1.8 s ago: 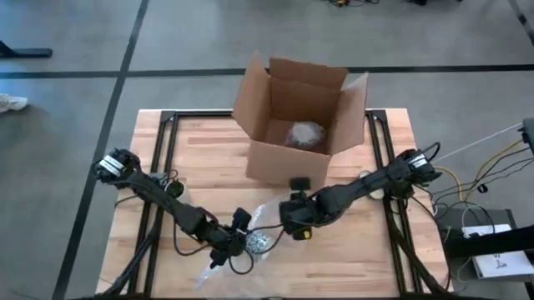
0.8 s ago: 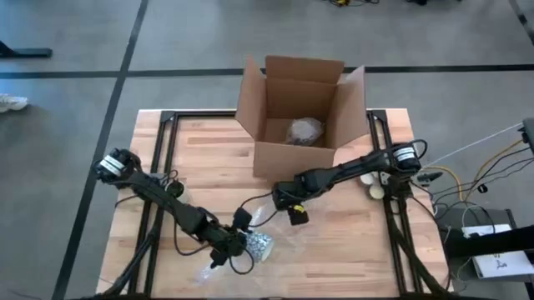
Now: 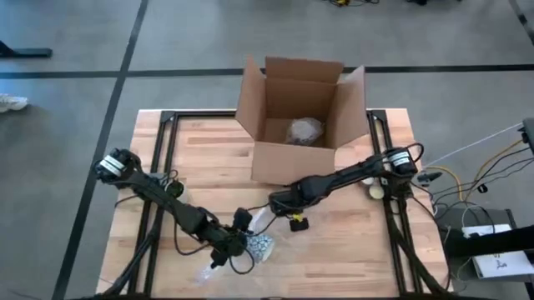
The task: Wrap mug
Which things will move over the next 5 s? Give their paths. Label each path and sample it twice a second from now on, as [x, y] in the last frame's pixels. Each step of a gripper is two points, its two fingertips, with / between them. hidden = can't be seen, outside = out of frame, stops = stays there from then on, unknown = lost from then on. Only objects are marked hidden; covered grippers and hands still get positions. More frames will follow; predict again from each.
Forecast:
bubble wrap sheet: [249, 250] [248, 251] [247, 252] [246, 255] [245, 257] [246, 259] [247, 261] [248, 262] [249, 262] [251, 261] [255, 259]
left gripper: [248, 243]/[245, 247] [248, 243]/[245, 247] [248, 243]/[245, 247] [248, 243]/[245, 247] [248, 243]/[245, 249] [248, 243]/[243, 251] [246, 244]/[240, 254] [243, 244]/[236, 254] [245, 246]/[239, 256] [249, 249]/[245, 257] [252, 249]/[249, 255]
right gripper: [270, 204]/[275, 208] [269, 216]/[272, 218] [262, 229]/[265, 231] [253, 237]/[255, 239] [249, 241]/[251, 243] [251, 246]/[253, 247] [250, 250]/[253, 251] [249, 250]/[252, 251] [250, 250]/[253, 251] [254, 251]/[256, 252] [259, 252]/[261, 252]

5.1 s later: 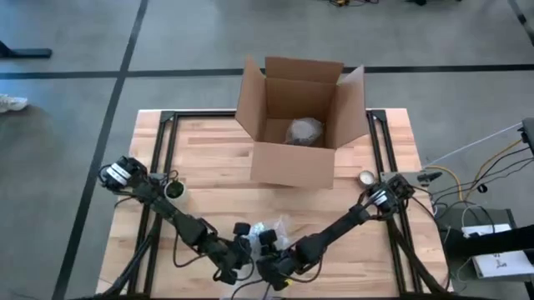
blue patterned mug: [262, 239] [263, 236] [259, 232] [255, 230] stops
bubble wrap sheet: [255, 258] [255, 257] [253, 256] [248, 254] stops
left gripper: [253, 249]/[250, 255] [255, 248]/[253, 253] [254, 251]/[251, 256] [234, 245]/[231, 251] [222, 238]/[220, 245] [227, 234]/[226, 243] [237, 237]/[236, 244] [242, 238]/[240, 241] stops
right gripper: [259, 252]/[262, 253] [262, 250]/[264, 251] [259, 247]/[262, 247] [258, 244]/[260, 245] [257, 242]/[259, 243] [257, 242]/[259, 243] [257, 242]/[259, 243] [255, 243]/[259, 244] [251, 245]/[258, 246] stops

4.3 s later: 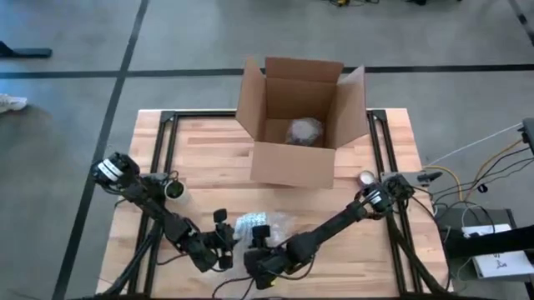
right gripper: [249, 247]/[257, 247] [250, 246]/[259, 249] [252, 246]/[260, 250] [255, 247]/[264, 250] [258, 245]/[267, 248] [257, 243]/[266, 247] [255, 243]/[264, 246] [259, 235]/[268, 239] [259, 235]/[268, 237] [252, 236]/[262, 238] [251, 228]/[262, 229]

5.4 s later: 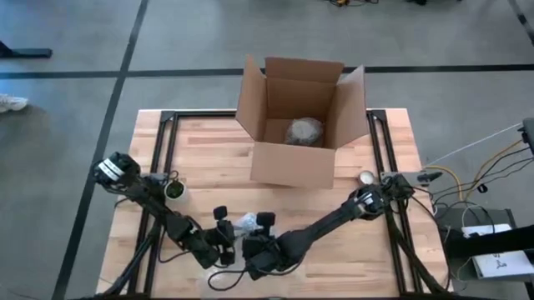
left gripper: [242, 236]/[241, 238] [242, 234]/[241, 238] [242, 229]/[241, 237] [243, 225]/[243, 235] [237, 225]/[237, 235] [224, 217]/[223, 225] [234, 216]/[233, 222] [246, 223]/[245, 227] [249, 227]/[248, 231] [242, 219]/[242, 224] [230, 202]/[231, 211]
right gripper: [249, 232]/[260, 232] [259, 235]/[269, 232] [263, 240]/[273, 235] [255, 237]/[264, 233] [256, 232]/[261, 231] stops

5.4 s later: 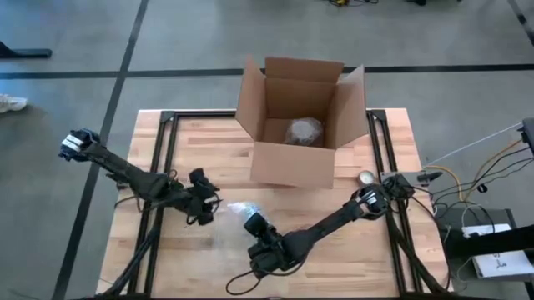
left gripper: [220, 189]/[222, 201] [225, 199]/[225, 211] [222, 197]/[220, 203] [234, 210]/[231, 214] [222, 198]/[219, 203] [221, 200]/[218, 204] [222, 199]/[220, 205] [223, 198]/[222, 206] [224, 196]/[224, 208] [234, 194]/[231, 204] [225, 201]/[223, 203]

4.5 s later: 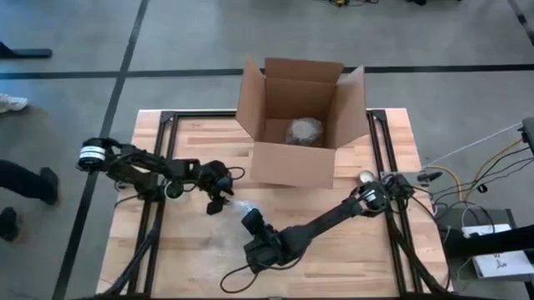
left gripper: [234, 194]/[231, 204] [225, 201]/[223, 203] [230, 201]/[229, 203] [236, 208]/[234, 209] [237, 208]/[234, 210] [240, 215]/[238, 217] [239, 226]/[237, 228] [248, 232]/[246, 235] [254, 234]/[253, 237] [248, 238]/[246, 242] [247, 234]/[246, 242]
right gripper: [255, 228]/[259, 227] [253, 227]/[257, 226] [249, 221]/[254, 219] [246, 214]/[250, 213] [245, 214]/[250, 213] [245, 215]/[248, 215] stops

